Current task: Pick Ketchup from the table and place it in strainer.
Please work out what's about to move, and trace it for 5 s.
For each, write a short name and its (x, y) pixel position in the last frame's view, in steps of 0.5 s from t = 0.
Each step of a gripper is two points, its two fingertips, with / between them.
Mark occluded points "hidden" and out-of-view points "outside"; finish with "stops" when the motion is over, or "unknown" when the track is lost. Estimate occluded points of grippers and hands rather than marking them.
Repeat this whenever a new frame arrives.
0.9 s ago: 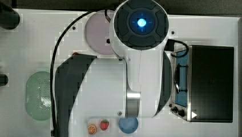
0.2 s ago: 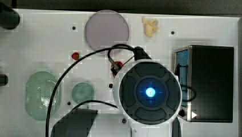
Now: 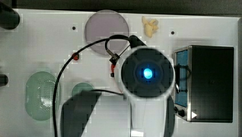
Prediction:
red ketchup bottle: (118, 78) (118, 78) (118, 78) (118, 78) (118, 78) hidden hidden (76, 78) (44, 89) (37, 92) (47, 92)
gripper: (139, 83)/(120, 65) (136, 77)/(116, 73) (132, 70)/(114, 71) (128, 73)/(112, 75) (125, 78)/(114, 80) (127, 75)/(116, 77) (118, 69)/(103, 71) (82, 77)/(68, 78) (45, 87)/(31, 87) (40, 94)/(26, 93) (48, 94)/(29, 91)

